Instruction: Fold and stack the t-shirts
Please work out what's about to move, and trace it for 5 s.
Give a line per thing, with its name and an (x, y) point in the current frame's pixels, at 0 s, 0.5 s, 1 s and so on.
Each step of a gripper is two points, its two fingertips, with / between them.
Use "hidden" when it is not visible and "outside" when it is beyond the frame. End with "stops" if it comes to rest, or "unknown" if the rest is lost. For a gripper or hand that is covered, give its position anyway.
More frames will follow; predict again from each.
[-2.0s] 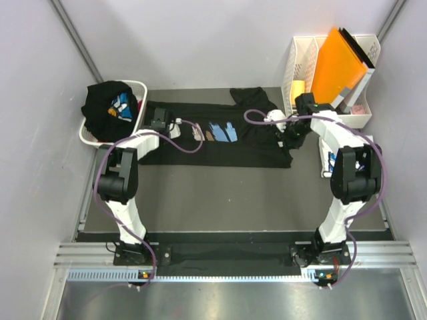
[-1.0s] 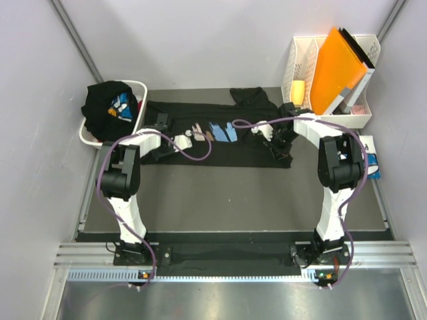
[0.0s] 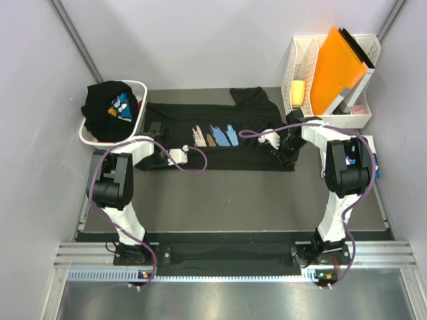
black t-shirt with brushstroke print: (219, 135) (219, 135) (219, 135) (219, 135) (219, 135) (219, 135) (219, 136) (221, 139) (223, 144) (223, 150) (224, 154)
robot's left gripper: (151, 167)/(151, 167) (148, 166)/(148, 166) (144, 145)/(145, 148) (146, 165)/(146, 168) (148, 160)/(148, 162) (150, 158)/(150, 158) (151, 162)/(151, 162) (149, 172)/(149, 172) (150, 181)/(150, 181) (148, 189)/(148, 189) (144, 196)/(144, 196)
robot's right gripper: (285, 166)/(285, 166) (287, 169)/(288, 166) (289, 162)/(291, 154) (281, 175)/(282, 165) (279, 172)/(281, 160) (280, 166)/(280, 163) (281, 165)/(281, 164) (289, 178)/(289, 178) (288, 183)/(288, 183) (287, 189)/(287, 189) (294, 193)/(293, 193)

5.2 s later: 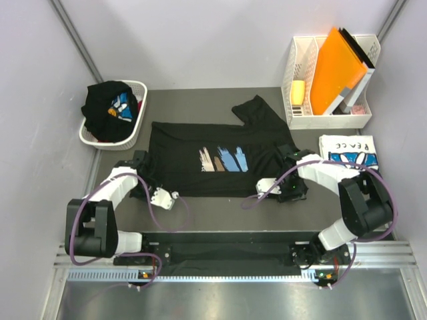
robot's left gripper: (144, 194)/(142, 197) (137, 152)/(136, 159) (153, 150)/(153, 150) (162, 136)/(162, 136) (164, 145)/(164, 145) stops
robot's right gripper: (297, 199)/(293, 189) (291, 179)/(291, 163) (279, 129)/(281, 126) (269, 139)/(270, 137) (257, 149)/(258, 147) (252, 153)/(254, 147) (248, 152)/(250, 147) (247, 149)/(247, 148) (245, 149)/(245, 149) (243, 147)/(243, 146) (243, 141)/(249, 128)

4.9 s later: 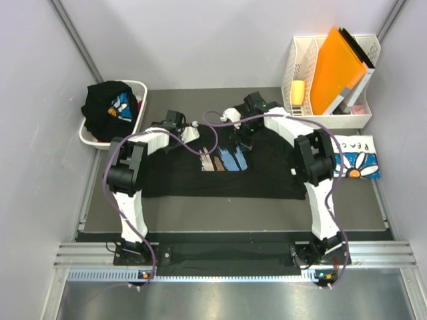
robot's right gripper: (242, 149)/(246, 137) (262, 119)/(265, 116) (268, 133)/(275, 126) (272, 145)/(277, 139) (272, 146)/(277, 141) (274, 143)/(276, 141) (273, 143)/(278, 138) (276, 136)/(281, 130) (280, 134)/(280, 134) (275, 138)/(275, 138) (274, 140)/(274, 140)

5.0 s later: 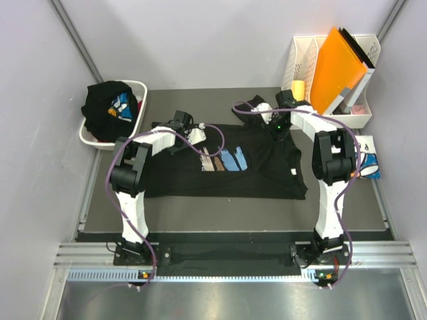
robot's left gripper: (171, 148)/(171, 148) (172, 147)/(172, 147) (170, 123)/(172, 125) (161, 104)/(173, 119) (159, 107)/(170, 119) (150, 102)/(154, 117) (158, 110)/(161, 124) (155, 117)/(162, 124) (156, 120)/(163, 126) (152, 116)/(156, 124) (156, 121)/(159, 128)
robot's right gripper: (274, 141)/(275, 141) (275, 140)/(276, 139) (269, 126)/(278, 116) (263, 108)/(273, 98) (261, 106)/(273, 98) (260, 118)/(271, 110) (260, 113)/(272, 105) (258, 114)/(270, 105) (257, 115)/(268, 106) stops

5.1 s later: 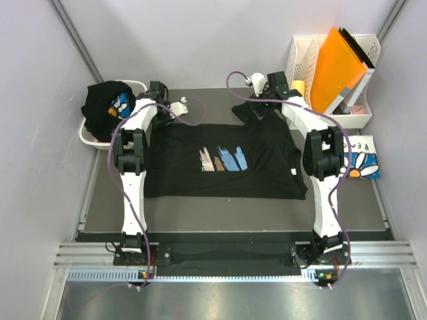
robot's left gripper: (156, 122)/(159, 128) (158, 127)/(158, 127) (158, 126)/(158, 126) (156, 116)/(159, 120) (156, 121)/(162, 126) (156, 122)/(162, 127) (151, 120)/(158, 125) (155, 121)/(159, 124) (158, 124)/(158, 124) (159, 124)/(159, 124) (159, 130)/(159, 130)

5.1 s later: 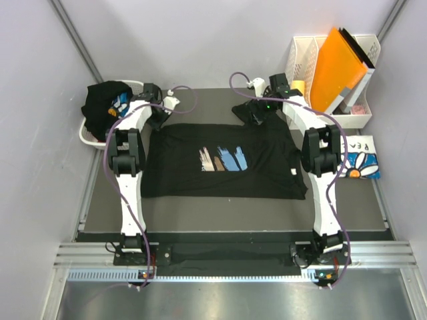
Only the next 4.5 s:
robot's left gripper: (159, 130)/(159, 130) (156, 126)/(160, 130) (156, 122)/(162, 129) (155, 115)/(162, 121) (154, 105)/(161, 112) (167, 127)/(167, 127) (165, 163)/(165, 163) (158, 179)/(158, 179) (156, 183)/(156, 183) (153, 186)/(153, 186)
robot's right gripper: (252, 121)/(264, 112) (252, 122)/(263, 113) (251, 123)/(261, 113) (251, 125)/(262, 115) (251, 125)/(262, 115) (267, 127)/(267, 127) (277, 167)/(277, 167) (280, 181)/(280, 180) (280, 182)/(280, 182) (279, 191)/(279, 191)

